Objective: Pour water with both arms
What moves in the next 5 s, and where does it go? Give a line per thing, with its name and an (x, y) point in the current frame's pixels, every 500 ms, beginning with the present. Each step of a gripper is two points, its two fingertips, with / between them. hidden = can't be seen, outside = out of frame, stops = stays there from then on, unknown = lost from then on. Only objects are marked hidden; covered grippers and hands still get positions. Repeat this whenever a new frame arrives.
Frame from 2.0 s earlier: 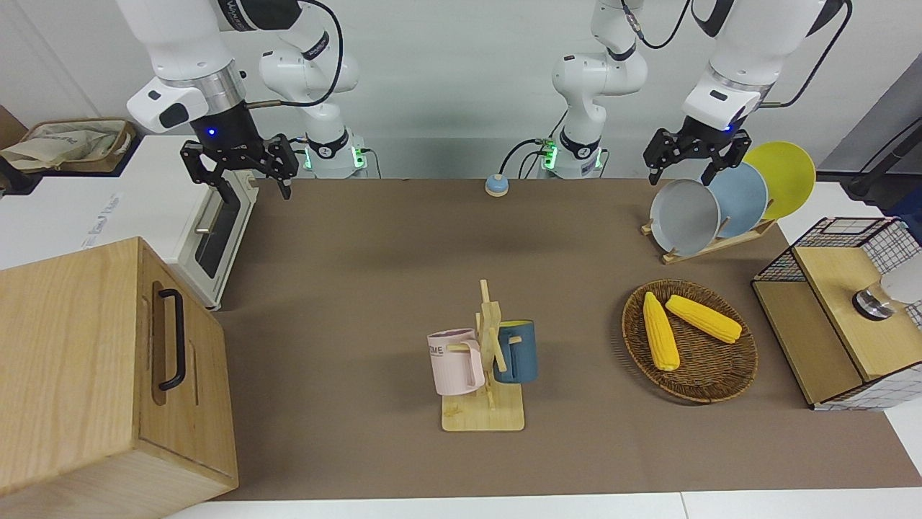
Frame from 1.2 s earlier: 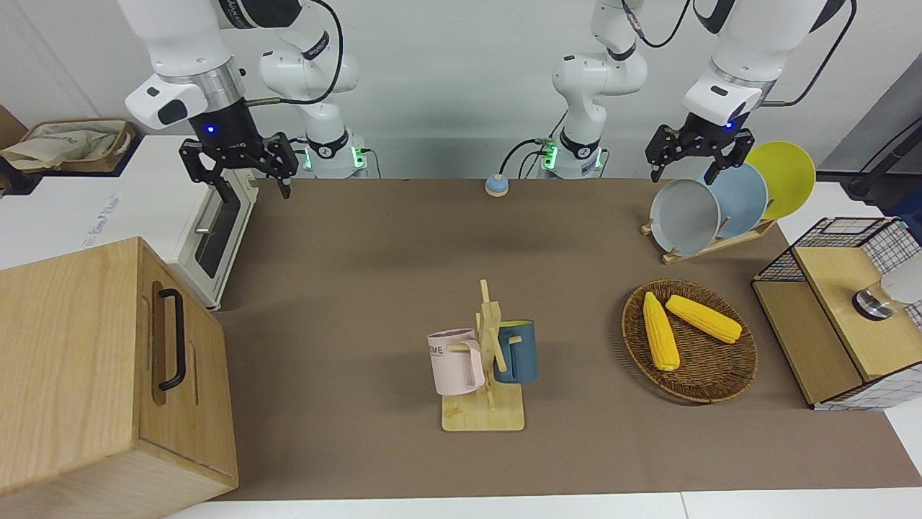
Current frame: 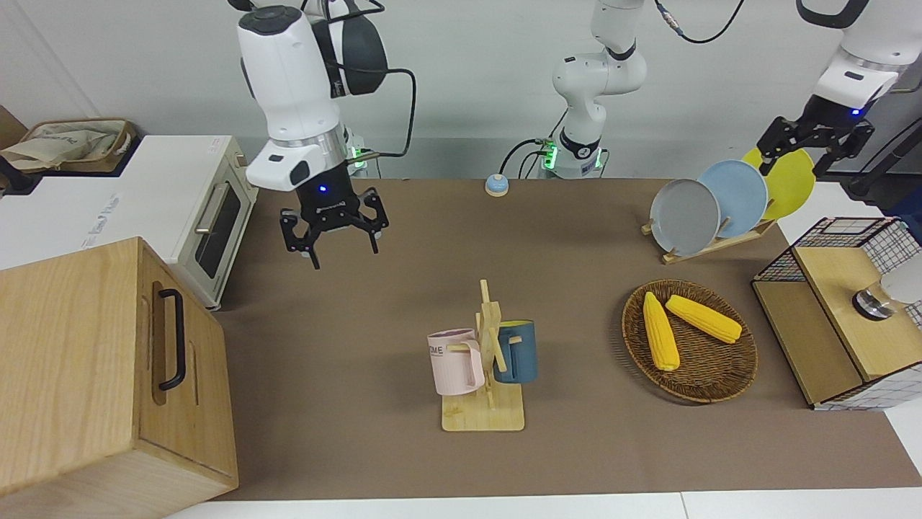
left gripper: (316, 268)/(376, 252) (351, 295)/(406, 274) (393, 306)/(441, 283) (416, 323)/(453, 300) (414, 341)/(445, 318) (413, 348)/(443, 325) (421, 350)/(442, 333) (424, 352)/(439, 338) (426, 353)/(438, 342) stops
right gripper: (764, 173)/(817, 176) (807, 176)/(855, 187) (849, 193)/(879, 208) (869, 218)/(895, 216) (881, 246)/(901, 231) (883, 263)/(901, 246) (880, 277)/(897, 259) (882, 283)/(898, 265) (887, 284)/(899, 268) (890, 287)/(900, 270) (893, 290)/(900, 272)

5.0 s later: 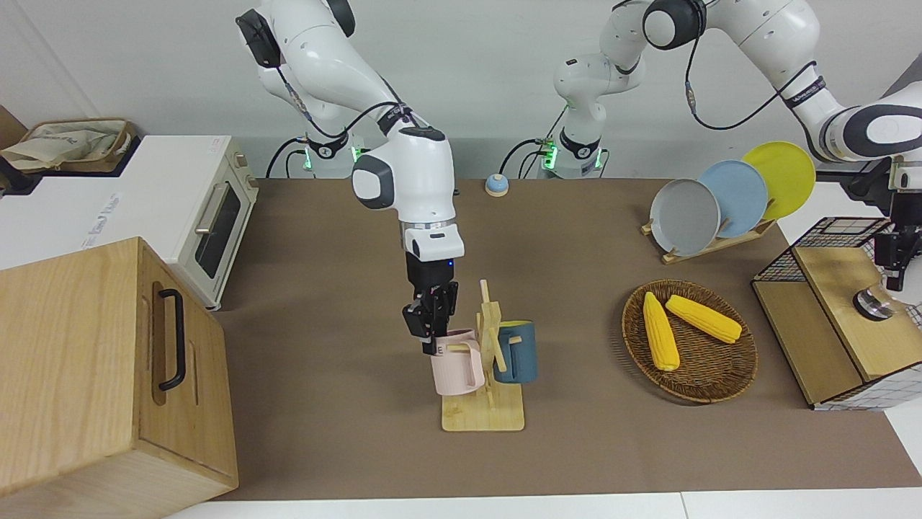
pink mug: (455, 362) (457, 360) (457, 359) (456, 358) (453, 358) (450, 360) (445, 361) (440, 363) (422, 364) (391, 366) (367, 361)
white bottle with silver cap: (897, 287) (897, 287) (899, 288) (902, 289) (906, 281) (911, 268) (914, 254) (914, 239) (908, 227) (895, 216) (879, 207)
left gripper: (429, 355)/(435, 346) (430, 354)/(436, 345) (430, 353)/(436, 345) (430, 353)/(434, 345) (427, 354)/(431, 345) (423, 355)/(428, 347) (418, 357)/(424, 348) (413, 358)/(419, 350) (394, 360)/(400, 351) (363, 362)/(368, 352) (338, 357)/(344, 347)
right gripper: (893, 290)/(900, 272) (893, 290)/(900, 272) (896, 290)/(902, 273) (899, 291)/(905, 275) (906, 282)/(911, 266) (915, 268)/(917, 253) outside outside outside outside (870, 213)/(882, 195)

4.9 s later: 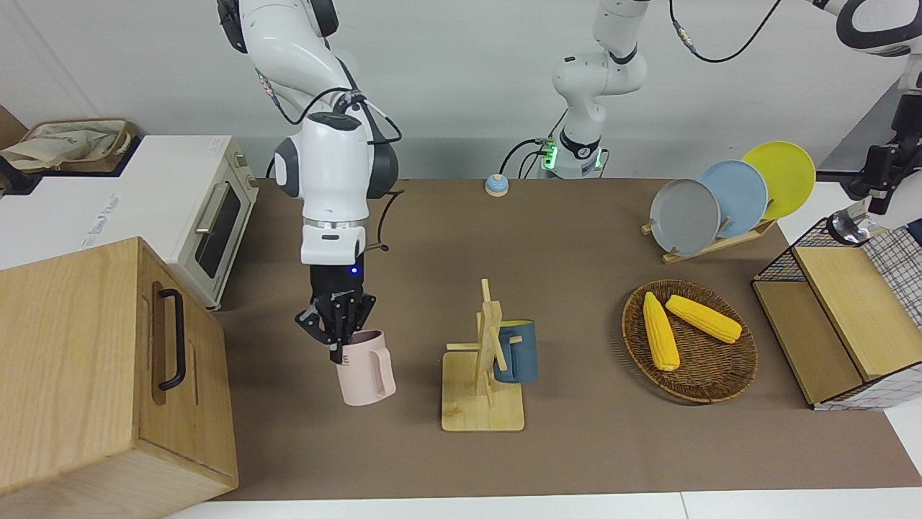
pink mug: (364, 368) (382, 321) (399, 275) (448, 250) (518, 239) (551, 241) (559, 251) (567, 262) (571, 268) stops
white bottle with silver cap: (885, 208) (841, 201) (797, 194) (752, 187) (706, 180) (679, 178) (665, 180) (651, 181) stops
left gripper: (336, 363)/(341, 353) (355, 315)/(362, 306) (375, 266)/(383, 258) (426, 240)/(435, 233) (498, 228)/(507, 222) (533, 230)/(542, 224) (544, 240)/(552, 235) (554, 250)/(561, 246) (547, 253)/(568, 250) (537, 254)/(574, 252) (510, 256)/(556, 252)
right gripper: (877, 213)/(887, 196) (825, 209)/(848, 191) (773, 205)/(808, 185) (726, 198)/(767, 180) (683, 189)/(726, 175) (657, 187)/(700, 174) (643, 188)/(687, 175) (629, 189)/(673, 177) (626, 189)/(669, 177) stops

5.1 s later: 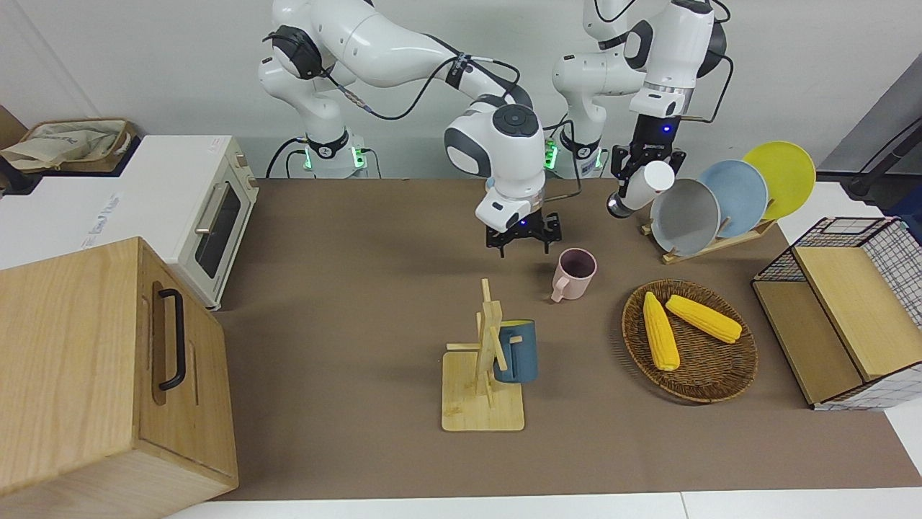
white bottle with silver cap: (644, 186) (623, 195) (608, 206) (602, 211) (596, 221) (592, 228) stops
left gripper: (501, 257)/(547, 252) (428, 275)/(474, 268) (339, 270)/(392, 261) (271, 240)/(329, 236) (242, 204)/(303, 202) (233, 197)/(295, 198) stops
right gripper: (622, 192)/(664, 182) (603, 199)/(644, 192) (588, 208)/(630, 203) (582, 211)/(623, 209) (577, 219)/(617, 218) (573, 225)/(612, 223) stops

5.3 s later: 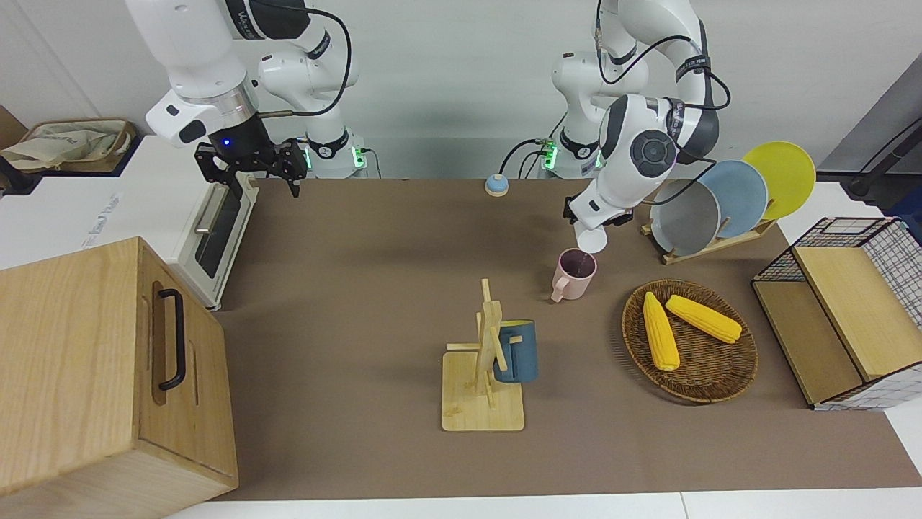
white bottle with silver cap: (591, 231) (591, 229) (590, 229) (589, 231) (588, 230) (586, 229) (586, 229) (588, 225) (592, 216) (604, 213) (647, 216)
right gripper: (573, 223)/(609, 223) (573, 222)/(609, 222) (573, 222)/(609, 222) (572, 223)/(608, 223) (571, 223)/(607, 223) (568, 222)/(605, 222) (568, 223)/(606, 223) (570, 222)/(609, 221) (572, 215)/(612, 214) (584, 214)/(624, 211) (625, 223)/(666, 211)

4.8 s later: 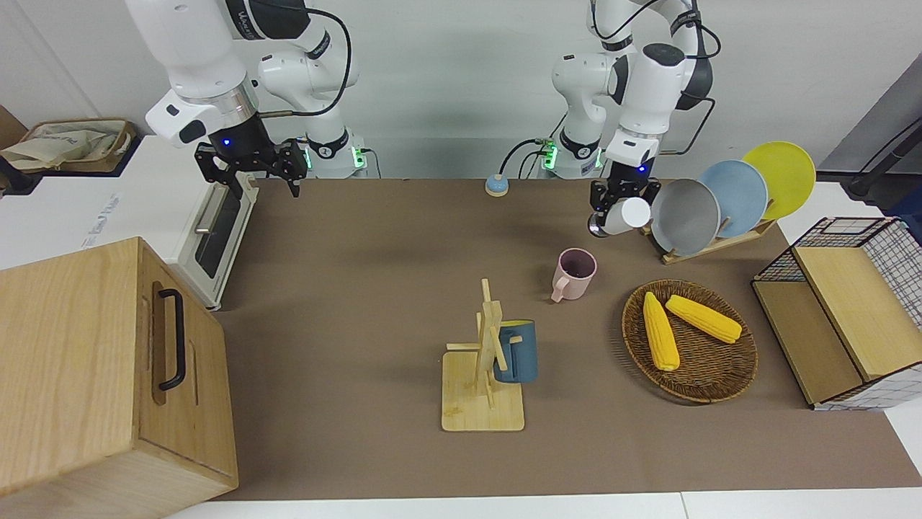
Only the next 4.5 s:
white bottle with silver cap: (622, 216) (683, 215) (777, 227) (860, 240) (898, 252) (906, 259) (903, 266) (899, 272) stops
right gripper: (602, 221)/(643, 213) (660, 226)/(702, 208) (750, 241)/(788, 219) (838, 254)/(866, 231) (894, 252)/(906, 235) (908, 252)/(916, 238) (900, 262)/(909, 246) (893, 270)/(903, 254) (886, 274)/(900, 257) (883, 277)/(897, 259)

